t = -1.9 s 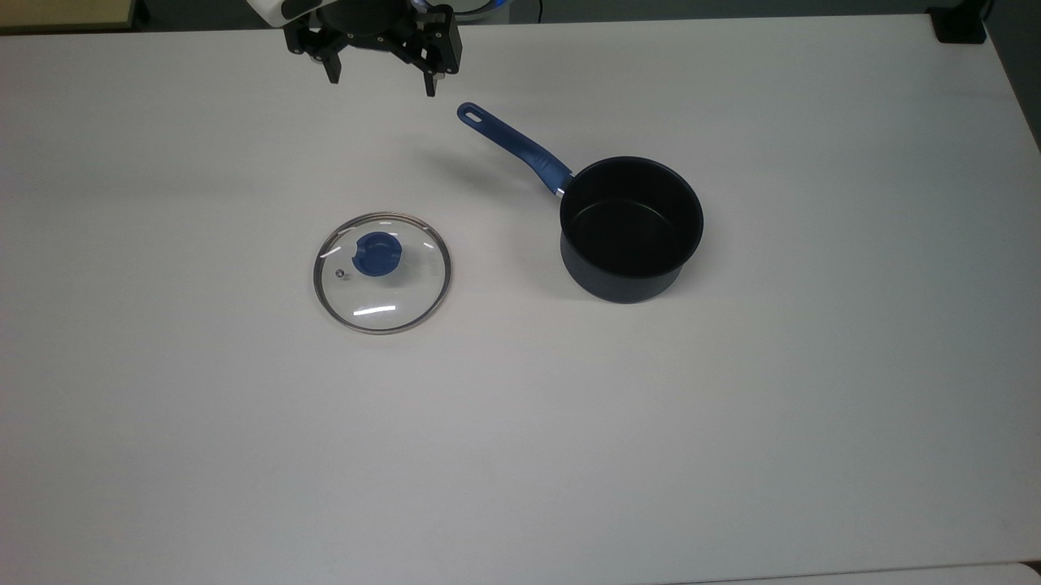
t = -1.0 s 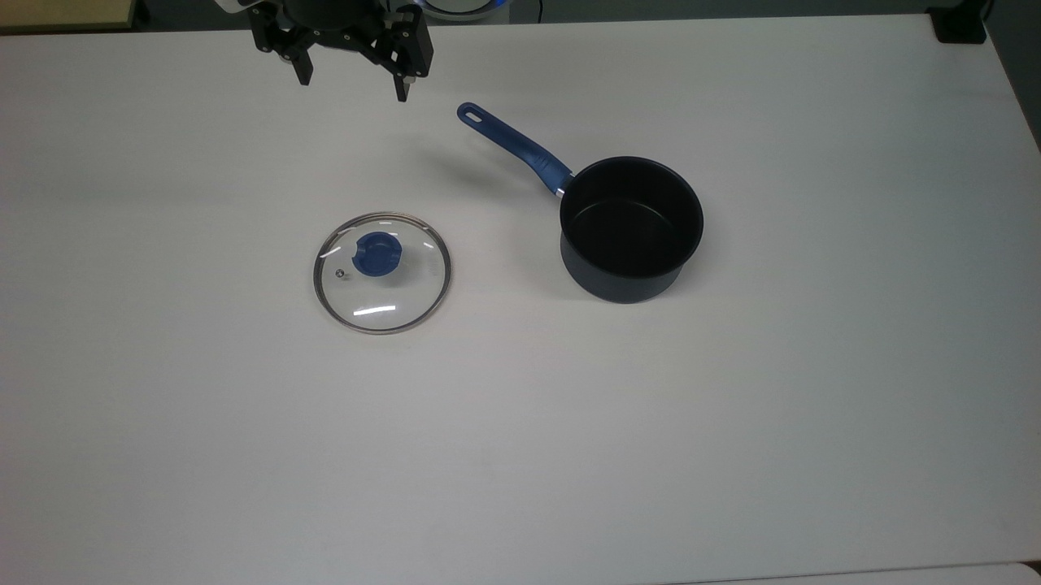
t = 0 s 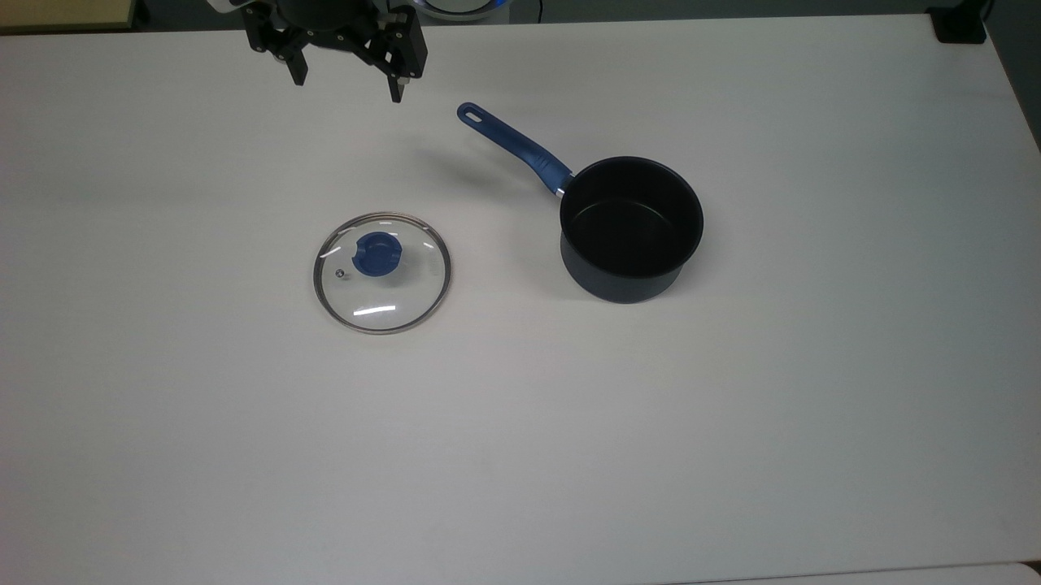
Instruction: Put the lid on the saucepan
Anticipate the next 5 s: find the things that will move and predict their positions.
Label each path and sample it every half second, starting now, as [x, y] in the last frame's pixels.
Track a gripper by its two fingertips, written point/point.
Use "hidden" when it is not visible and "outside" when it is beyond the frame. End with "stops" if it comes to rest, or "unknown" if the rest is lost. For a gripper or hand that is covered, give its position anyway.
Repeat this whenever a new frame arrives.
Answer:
glass lid with blue knob: [382, 271] [382, 271] [382, 271] [382, 271] [382, 271] [380, 271] [379, 271] [379, 272] [379, 273] [370, 251] [358, 220]
gripper: [307, 78]/[395, 94] [316, 134]/[399, 150] [315, 203]/[391, 220] [325, 219]/[397, 234] [332, 235]/[399, 248] [343, 243]/[402, 255] [341, 241]/[406, 256] [352, 245]/[403, 257] [356, 247]/[400, 257] [346, 228]/[392, 239] [329, 190]/[378, 203]

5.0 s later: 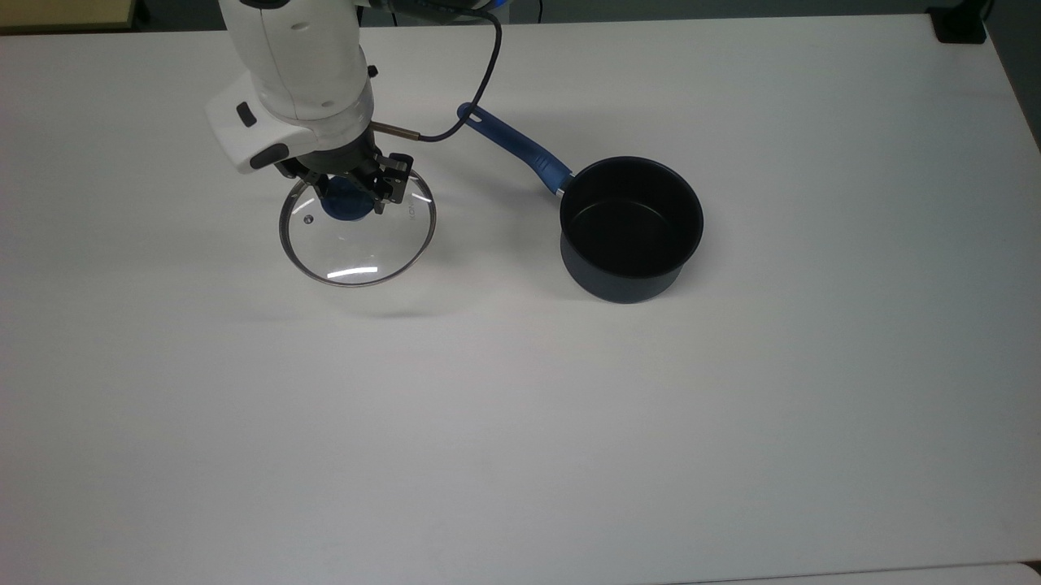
glass lid with blue knob: [358, 221] [365, 206] [406, 205] [535, 200] [624, 202] [623, 219] [634, 216] stops
gripper: [329, 190]/[378, 203] [337, 177]/[387, 191] [372, 173]/[422, 187] [524, 167]/[575, 177] [606, 171]/[656, 179] [603, 190]/[651, 198] [620, 190]/[666, 197] [624, 190]/[669, 196] [610, 189]/[681, 198] [611, 183]/[685, 193] [554, 130]/[638, 141]

